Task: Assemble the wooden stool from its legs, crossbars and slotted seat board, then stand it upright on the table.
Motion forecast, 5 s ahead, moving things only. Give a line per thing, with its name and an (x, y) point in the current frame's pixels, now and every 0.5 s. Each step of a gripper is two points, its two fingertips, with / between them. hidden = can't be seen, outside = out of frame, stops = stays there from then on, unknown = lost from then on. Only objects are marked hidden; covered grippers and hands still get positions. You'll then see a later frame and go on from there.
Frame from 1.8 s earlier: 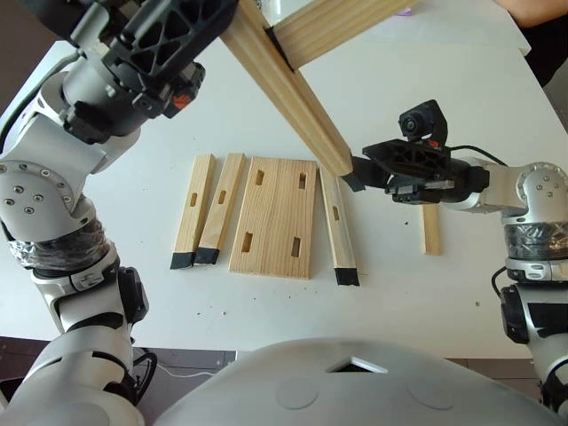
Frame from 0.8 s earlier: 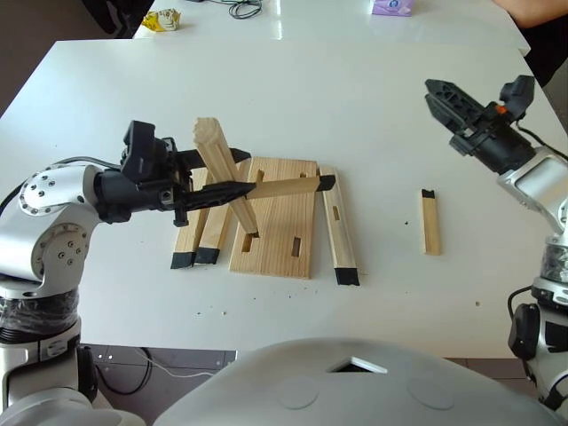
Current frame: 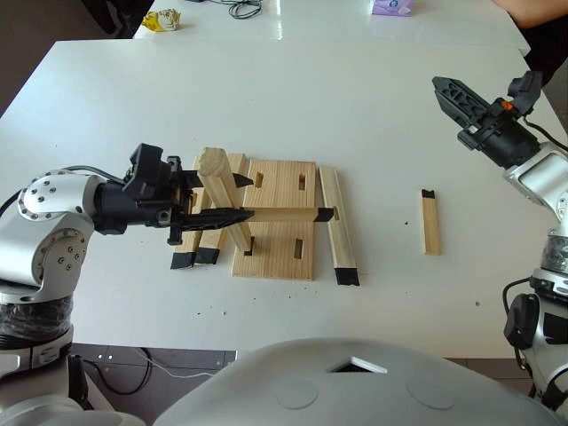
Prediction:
wooden stool leg: (227, 199) (245, 201) (227, 202) (221, 193) (246, 190) (258, 185) (248, 189) (252, 189) (239, 175) (240, 179) (243, 182)
short wooden crossbar: (286, 214) (296, 217) (280, 216) (270, 207) (294, 202) (306, 192) (296, 193) (298, 193) (290, 183) (292, 187) (292, 188)
slotted wooden seat board: (277, 219) (277, 219) (268, 221) (259, 218) (271, 215) (283, 211) stops
left gripper: (255, 213)/(254, 182) (272, 213)/(271, 182) (257, 215)/(254, 184) (250, 200)/(245, 171) (274, 190)/(267, 164) (285, 182)/(276, 157) (277, 188)/(265, 161) (281, 187)/(269, 161) (267, 173)/(257, 147) (268, 174)/(258, 149) (270, 176)/(260, 152)
right gripper: (433, 78)/(435, 90) (428, 62)/(430, 75) (428, 67)/(430, 77) (433, 70)/(435, 81) (421, 71)/(423, 79) (406, 75)/(409, 83) (405, 75)/(406, 82) (400, 65)/(402, 73) stops

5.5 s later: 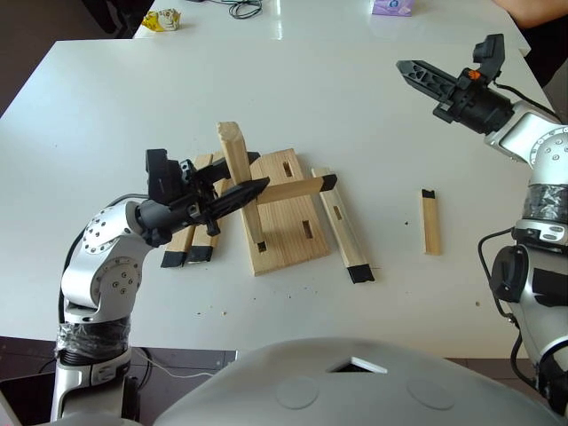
wooden stool leg: (243, 184) (242, 186) (248, 189) (223, 202) (206, 210) (209, 212) (217, 212) (224, 212) (224, 209) (224, 206) (213, 216)
short wooden crossbar: (293, 189) (294, 193) (297, 194) (282, 195) (271, 203) (274, 208) (281, 212) (287, 215) (287, 215) (287, 214) (280, 220)
slotted wooden seat board: (280, 211) (280, 211) (280, 211) (280, 211) (280, 211) (280, 210) (281, 208) (283, 205) (286, 203) (288, 201) (285, 206)
left gripper: (270, 179)/(260, 154) (269, 183)/(259, 158) (275, 187)/(265, 161) (253, 205)/(240, 177) (234, 218)/(226, 188) (236, 223)/(231, 193) (244, 226)/(241, 196) (250, 228)/(249, 198) (249, 225)/(249, 196) (248, 223)/(250, 193) (235, 242)/(218, 194)
right gripper: (397, 62)/(399, 69) (396, 64)/(399, 71) (387, 62)/(390, 69) (391, 60)/(394, 67) (408, 78)/(410, 85) (414, 90)/(415, 97) (417, 101)/(418, 108) (417, 109)/(417, 117) (403, 111)/(403, 119) (389, 113)/(389, 120) (389, 130)/(389, 137)

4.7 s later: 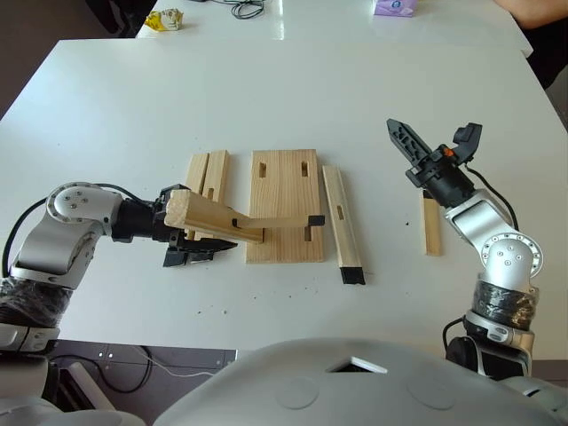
wooden stool leg: (188, 210) (188, 210) (188, 210) (188, 210) (185, 209) (182, 209) (186, 212) hidden hidden hidden (304, 32)
left gripper: (238, 245)/(224, 201) (233, 241)/(214, 189) (206, 204)/(175, 168) (203, 212)/(172, 194) (197, 218)/(166, 209) (192, 224)/(163, 219) (191, 230)/(169, 224) outside outside outside (297, 85)/(276, 38)
right gripper: (388, 119)/(388, 126) (390, 138)/(390, 144) (402, 132)/(402, 138) (406, 128)/(405, 135) (405, 135)/(404, 142) (403, 145)/(402, 151) (396, 139)/(398, 144) (367, 70)/(384, 64) (334, 8)/(364, 0) (351, 0)/(375, 0) (377, 0)/(395, 0)

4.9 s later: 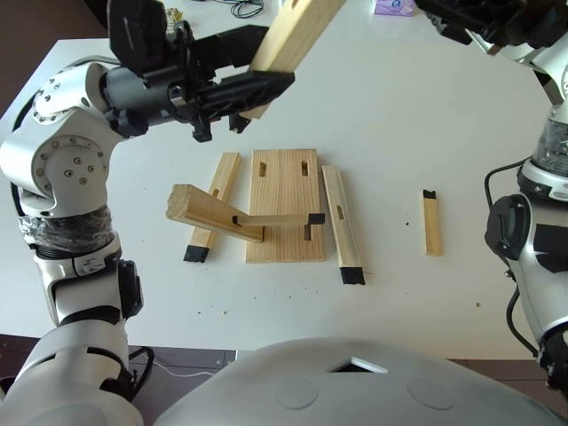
wooden stool leg: (213, 214) (213, 214) (213, 214) (213, 214) (213, 214) (212, 214) (206, 214) (205, 214) (203, 211) (199, 208) (195, 206)
short wooden crossbar: (280, 219) (280, 219) (280, 219) (280, 219) (280, 219) (278, 219) (273, 220) (272, 220) (270, 218) (265, 215) (261, 211)
slotted wooden seat board: (285, 206) (285, 206) (285, 206) (285, 206) (285, 206) (285, 206) (283, 206) (282, 206) (279, 205) (275, 202) (272, 200)
wooden stool leg: (298, 25) (327, 59) (323, 57) (318, 55) (351, 90) (393, 145) (360, 193) (356, 208) (351, 205) (340, 200) (334, 199)
left gripper: (296, 77)/(273, 29) (303, 117)/(284, 74) (301, 115)/(283, 73) (298, 110)/(282, 67) (208, 60)/(182, 33) (94, 10)/(53, 14) (97, 61)/(77, 87) (88, 78)/(69, 108) (117, 83)/(92, 108) (131, 95)/(105, 120) (95, 120)/(76, 150)
right gripper: (377, 0)/(395, 0) (377, 0)/(395, 0) (365, 0)/(380, 0) (356, 0)/(367, 0) (369, 57)/(373, 46) (377, 145)/(377, 118) (342, 202)/(342, 171) (338, 220)/(339, 188) (334, 217)/(335, 186) (322, 213)/(323, 182) (314, 214)/(315, 183)

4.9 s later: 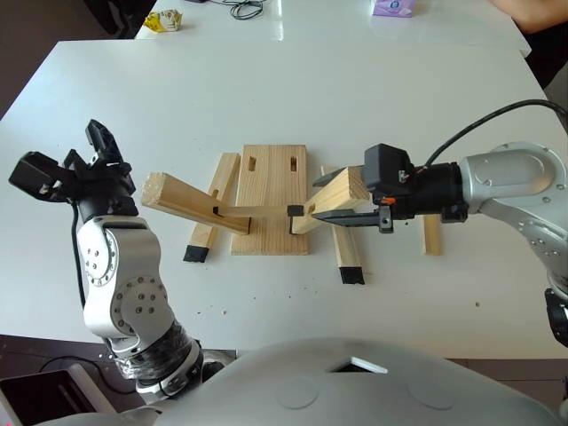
wooden stool leg: (193, 206) (203, 207) (207, 210) (210, 213) (210, 214) (207, 214) (203, 215) (199, 215) (198, 213) (203, 209) (216, 203)
short wooden crossbar: (259, 211) (268, 211) (271, 213) (275, 216) (274, 216) (270, 214) (266, 213) (261, 214) (261, 213) (264, 208) (272, 197)
wooden stool leg: (333, 201) (341, 194) (341, 198) (342, 203) (337, 202) (330, 199) (323, 197) (316, 197) (314, 198) (317, 190) (326, 171)
left gripper: (91, 119)/(73, 149) (112, 124)/(91, 153) (124, 124)/(103, 152) (136, 124)/(115, 151) (142, 125)/(121, 152) (144, 127)/(124, 154) (142, 133)/(122, 160) (137, 141)/(118, 168) (139, 141)/(120, 168) (156, 134)/(135, 159) (193, 122)/(170, 140)
right gripper: (311, 216)/(312, 185) (324, 208)/(323, 178) (324, 213)/(323, 182) (325, 218)/(324, 187) (321, 218)/(319, 188) (314, 216)/(310, 186) (306, 212)/(302, 184) (299, 211)/(298, 183) (295, 211)/(297, 184) (291, 203)/(300, 175) (289, 188)/(308, 154)

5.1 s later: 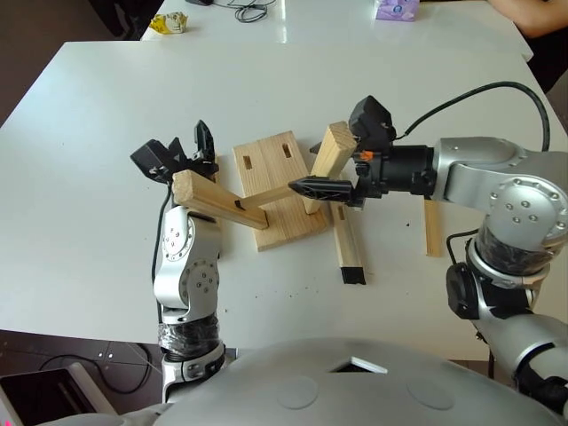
wooden stool leg: (218, 202) (217, 200) (217, 200) (217, 200) (214, 203) (209, 208) (213, 208) (235, 213) stops
short wooden crossbar: (274, 194) (278, 200) (278, 200) (278, 200) (275, 204) (270, 212) (274, 210) (295, 211) (289, 213) stops
slotted wooden seat board: (279, 191) (280, 193) (280, 193) (280, 193) (279, 197) (278, 203) (280, 202) (291, 204) stops
wooden stool leg: (328, 167) (335, 181) (335, 181) (335, 181) (332, 187) (327, 198) (332, 195) (353, 193) (348, 196) stops
wooden stool leg: (343, 225) (343, 225) (343, 225) (343, 225) (354, 220) (374, 213) stops
left gripper: (201, 120)/(177, 137) (189, 104)/(163, 121) (158, 150)/(121, 162) (145, 166)/(101, 177) (150, 161)/(106, 172) (183, 161)/(141, 169) (162, 178)/(121, 186) (225, 177)/(185, 178) (169, 121)/(146, 138) (186, 23)/(150, 26) (253, 62)/(217, 68)
right gripper: (288, 185)/(310, 150) (311, 193)/(328, 154) (358, 171)/(389, 149) (409, 148)/(460, 149) (397, 144)/(449, 142) (328, 168)/(369, 149) (391, 153)/(440, 153) (351, 164)/(398, 150) (371, 84)/(409, 71) (368, 12)/(395, 9) (324, 63)/(351, 48)

